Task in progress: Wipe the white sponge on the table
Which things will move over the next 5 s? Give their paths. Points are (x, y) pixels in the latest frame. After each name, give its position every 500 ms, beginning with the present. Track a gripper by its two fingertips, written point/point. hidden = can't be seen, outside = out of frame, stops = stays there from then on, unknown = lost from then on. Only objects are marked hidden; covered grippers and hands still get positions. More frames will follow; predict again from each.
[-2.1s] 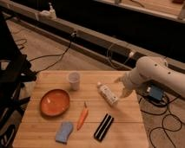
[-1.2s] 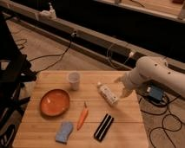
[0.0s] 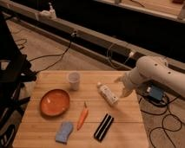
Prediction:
robot's right gripper: (121, 97)/(116, 82) (110, 99)/(100, 85) (93, 108)/(78, 98) (92, 110)/(77, 100) (84, 115)/(69, 106) (71, 120)/(56, 113) (72, 121)/(56, 114) (67, 128)/(51, 121) (68, 132)/(53, 125) (71, 134)/(55, 127) (71, 135)/(57, 129)

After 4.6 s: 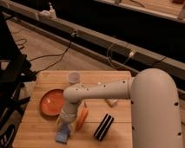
blue sponge: (64, 132) (64, 132) (65, 133) (67, 134) (71, 133) (69, 125) (60, 128) (59, 137) (67, 136) (72, 128) (62, 125)
orange carrot: (83, 118) (83, 118) hidden hidden hidden (86, 118) stops
robot's right gripper: (71, 135)/(56, 128) (70, 135)/(58, 129) (63, 132)/(62, 131) (65, 136)/(63, 135) (73, 133)/(72, 132) (72, 121)/(71, 121) (60, 126)/(59, 125) (60, 137)/(59, 136) (70, 138)/(69, 137) (75, 125)/(74, 124) (62, 122)/(61, 121)

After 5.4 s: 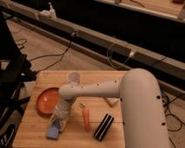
blue sponge: (55, 130) (62, 128) (69, 126) (62, 127) (56, 134) (65, 137) (72, 128) (61, 123) (53, 133) (64, 136) (69, 130)
robot's right gripper: (56, 128)/(55, 128) (65, 135)/(64, 135) (74, 127)/(73, 126) (63, 123)/(62, 123) (56, 133)/(55, 132) (68, 138)/(66, 137) (74, 126)/(73, 125) (63, 121)/(61, 121) (55, 131)/(54, 131) (66, 137)/(65, 136) (77, 128)/(76, 127)

